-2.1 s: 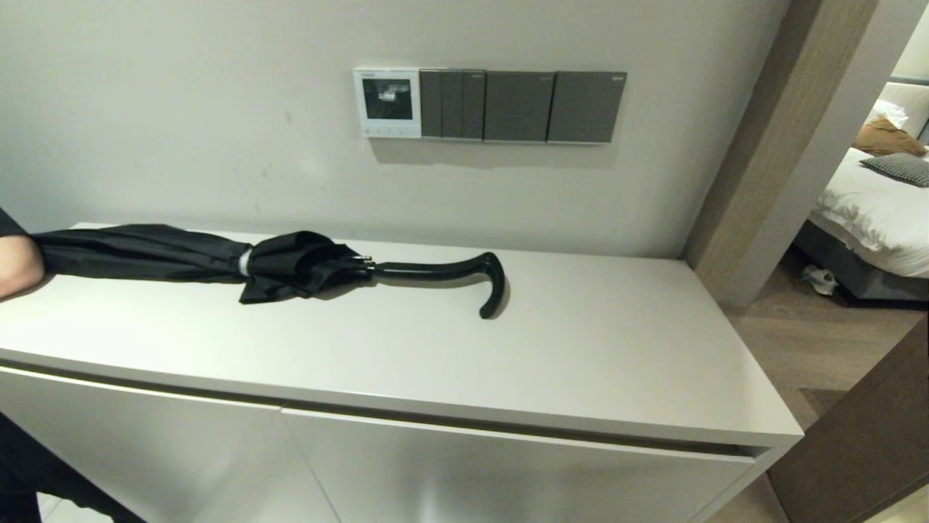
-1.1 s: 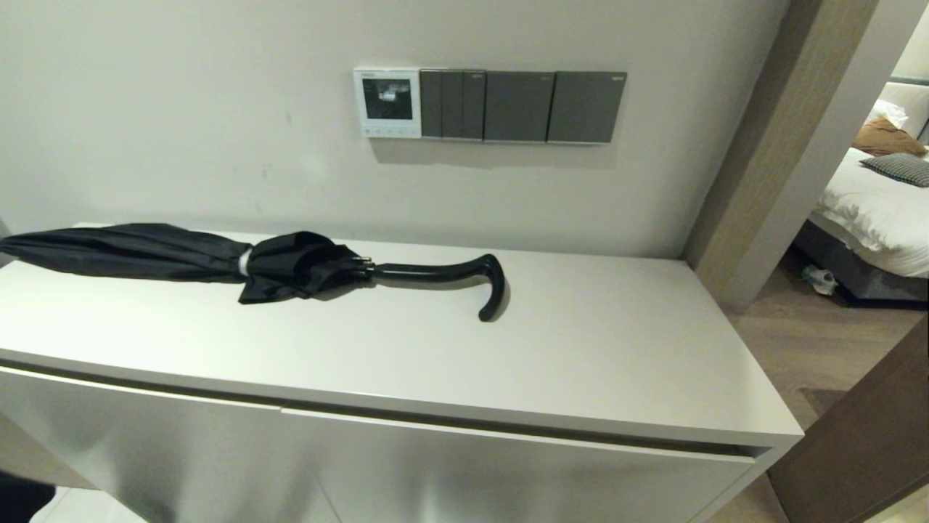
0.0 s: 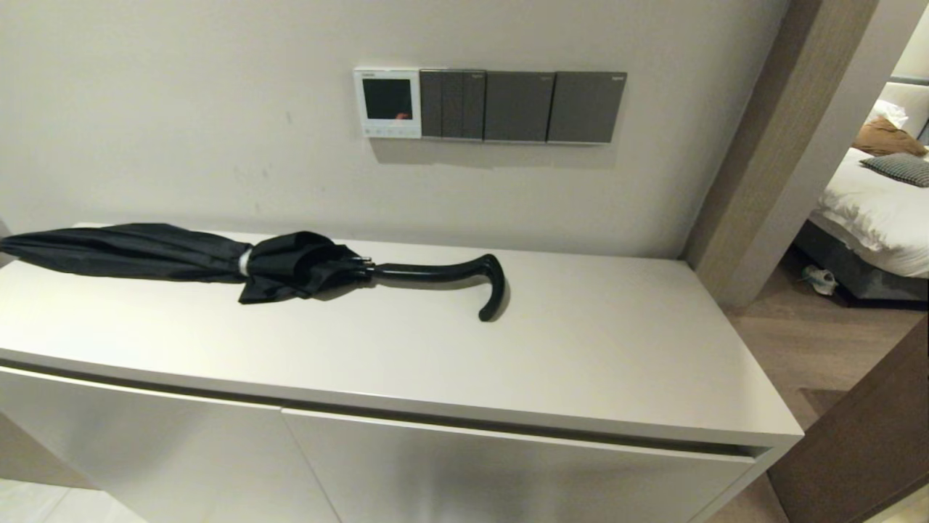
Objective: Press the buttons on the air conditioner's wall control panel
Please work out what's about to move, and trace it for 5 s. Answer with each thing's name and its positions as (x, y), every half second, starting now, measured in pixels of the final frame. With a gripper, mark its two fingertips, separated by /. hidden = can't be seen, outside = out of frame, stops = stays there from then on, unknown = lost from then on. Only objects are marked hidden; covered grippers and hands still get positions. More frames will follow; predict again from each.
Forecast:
robot's left gripper: outside outside (104, 178)/(105, 178) (284, 173)/(285, 172) (350, 179)/(351, 178) (384, 171)/(385, 171) (406, 166)/(408, 166) (420, 158)/(422, 158) (427, 155)/(428, 154) (425, 156)/(427, 156) (415, 148)/(416, 147)

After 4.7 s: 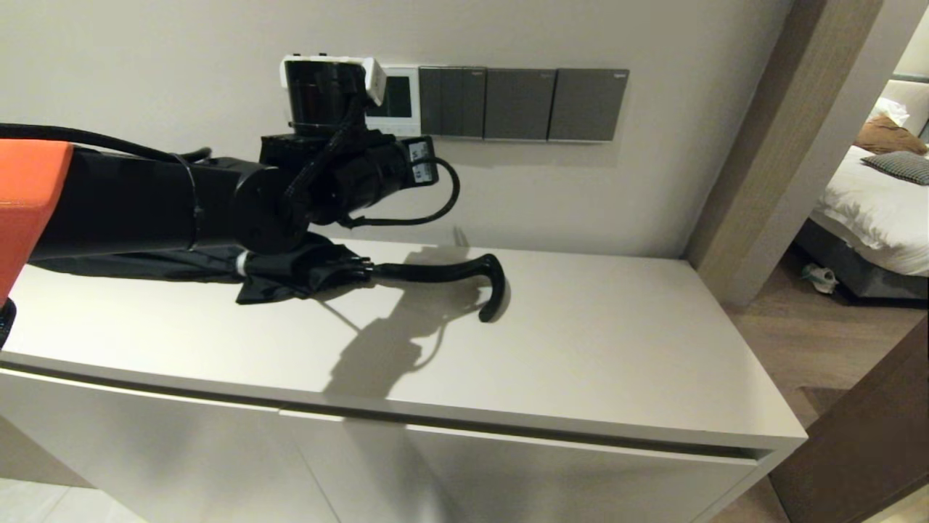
robot's left gripper: (419, 154)/(420, 153) (416, 141)/(417, 141) (415, 141)/(416, 141) (408, 137)/(409, 136) (410, 134)/(411, 134) (411, 139)/(412, 139) (393, 147)/(394, 146) (379, 141)/(380, 140) (381, 145)/(382, 145) (386, 145)/(387, 144) (388, 140)/(389, 140)

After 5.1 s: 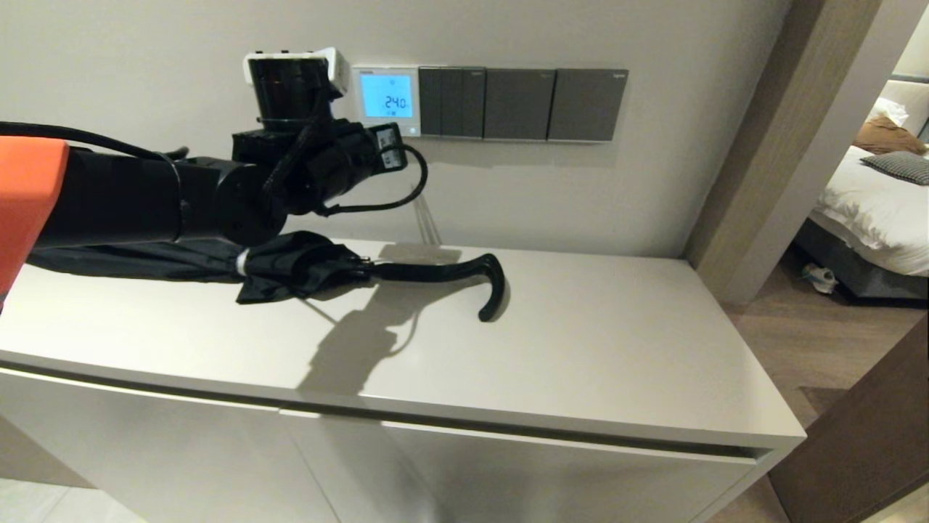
robot's left gripper: (388, 139)/(389, 139) (391, 136)/(392, 136) (394, 137)/(395, 137) (391, 137)/(392, 136) (387, 134)/(388, 134) (386, 136)/(387, 136) (386, 136)/(388, 135) (387, 136)/(388, 135) (371, 150)/(372, 150) (310, 148)/(312, 147) (174, 172)/(176, 171)

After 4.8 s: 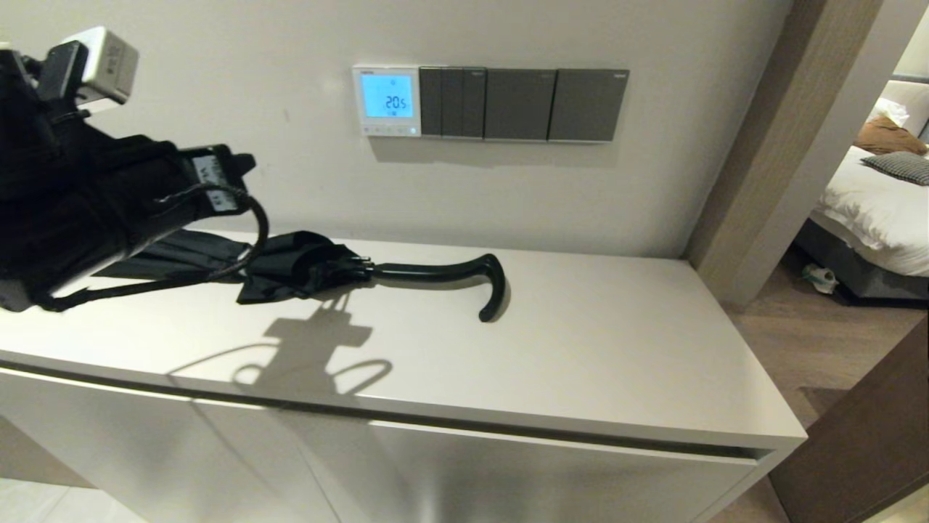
robot's left gripper: (244, 158)/(246, 158) (66, 226)/(68, 226) outside (0, 488)/(3, 487) outside outside outside stops

